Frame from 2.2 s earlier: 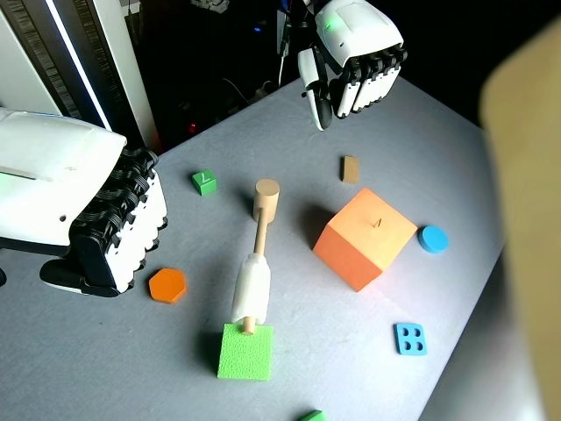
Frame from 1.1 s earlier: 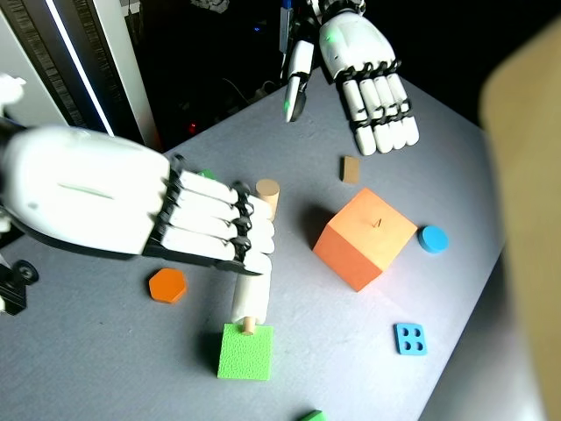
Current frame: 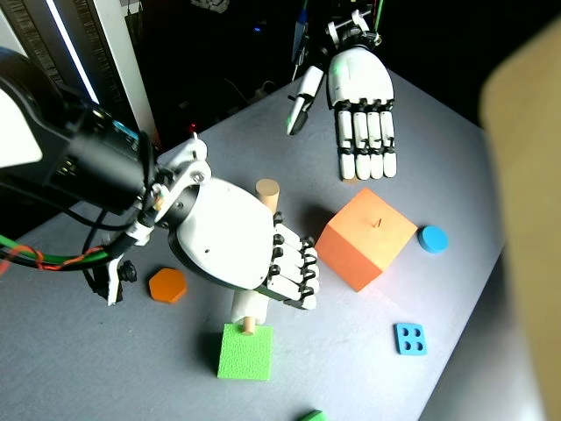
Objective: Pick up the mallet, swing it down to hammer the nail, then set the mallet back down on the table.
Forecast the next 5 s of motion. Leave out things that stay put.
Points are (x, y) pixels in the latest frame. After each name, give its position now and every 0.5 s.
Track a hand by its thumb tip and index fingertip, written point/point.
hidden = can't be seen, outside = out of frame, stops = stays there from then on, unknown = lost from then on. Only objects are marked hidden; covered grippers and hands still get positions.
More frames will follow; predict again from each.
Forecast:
wooden mallet with white grip: (256, 261) (256, 261) (256, 261) (256, 261) (256, 261) (256, 261) (255, 261) (252, 261) (249, 257) (238, 247) (218, 247)
left robot hand: (254, 237)/(310, 257) (252, 248)/(307, 271) (256, 252)/(309, 272) (259, 255)/(311, 274) (259, 254)/(311, 272) (257, 254)/(303, 273) (254, 254)/(291, 272) (250, 254)/(277, 268) (245, 251)/(265, 261) (231, 239)/(254, 250) (208, 230)/(234, 244)
right robot hand: (290, 133)/(348, 178) (290, 147)/(343, 193) (292, 151)/(346, 196) (294, 154)/(348, 199) (294, 156)/(348, 201) stops

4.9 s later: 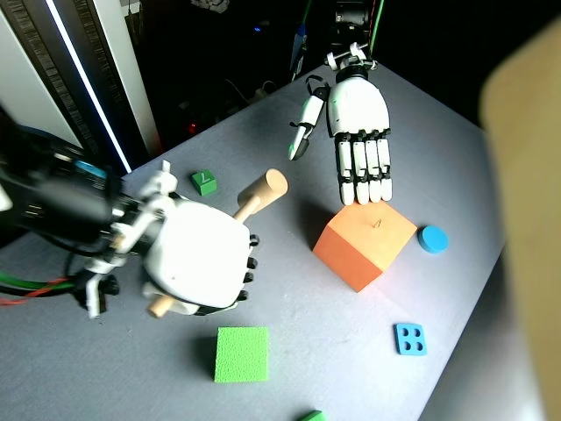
wooden mallet with white grip: (216, 247) (225, 246) (241, 250) (284, 250) (339, 235) (357, 228) (319, 253) (267, 245) (233, 234) (255, 237) (261, 239)
left robot hand: (206, 232)/(231, 246) (219, 224)/(247, 241) (244, 225)/(271, 244) (282, 226)/(307, 247) (331, 216)/(354, 234) (347, 210)/(371, 228) (310, 238)/(331, 255) (264, 225)/(286, 244) (231, 218)/(252, 233) (252, 222)/(272, 237) (258, 224)/(279, 239)
right robot hand: (293, 159)/(348, 204) (293, 159)/(348, 204) (293, 159)/(348, 204) (294, 160)/(348, 204) (294, 160)/(348, 204) (294, 160)/(348, 204) (294, 160)/(348, 203) (295, 159)/(350, 203) (305, 153)/(362, 197) (319, 142)/(383, 187) (313, 140)/(377, 190)

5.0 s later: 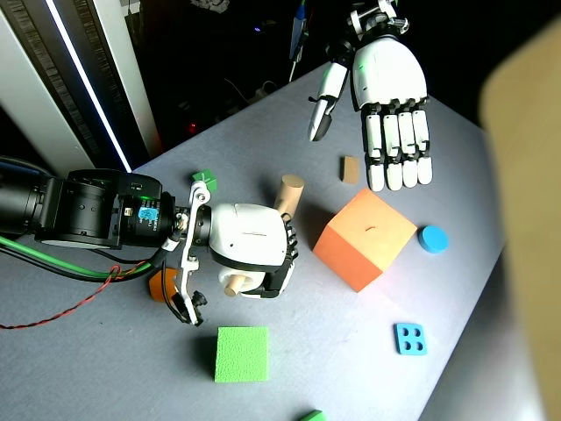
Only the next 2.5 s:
wooden mallet with white grip: (261, 239) (265, 239) (263, 252) (261, 260) stops
left robot hand: (258, 224)/(279, 239) (259, 230)/(309, 254) (256, 240)/(313, 267) (251, 241)/(314, 265) (245, 226)/(308, 261) (224, 219)/(279, 261)
right robot hand: (313, 140)/(377, 190) (311, 139)/(373, 190) (308, 139)/(371, 190) (305, 139)/(368, 190) (304, 139)/(367, 190) (309, 142)/(365, 178)

